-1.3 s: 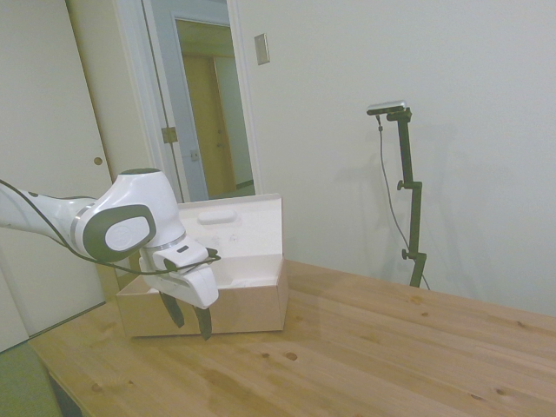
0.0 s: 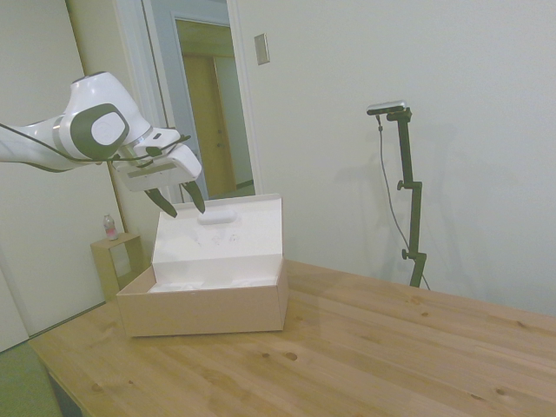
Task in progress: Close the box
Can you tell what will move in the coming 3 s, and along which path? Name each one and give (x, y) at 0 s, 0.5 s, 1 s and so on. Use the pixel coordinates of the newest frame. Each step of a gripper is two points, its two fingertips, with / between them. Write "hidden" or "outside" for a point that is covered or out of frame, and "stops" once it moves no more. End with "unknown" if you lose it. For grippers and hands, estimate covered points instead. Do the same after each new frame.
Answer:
gripper: (201, 213)/(175, 216) (209, 189)/(184, 194) (222, 175)/(197, 181) (237, 179)/(214, 185) (245, 190)/(223, 196) (244, 202)/(223, 207) (230, 215)/(208, 218)

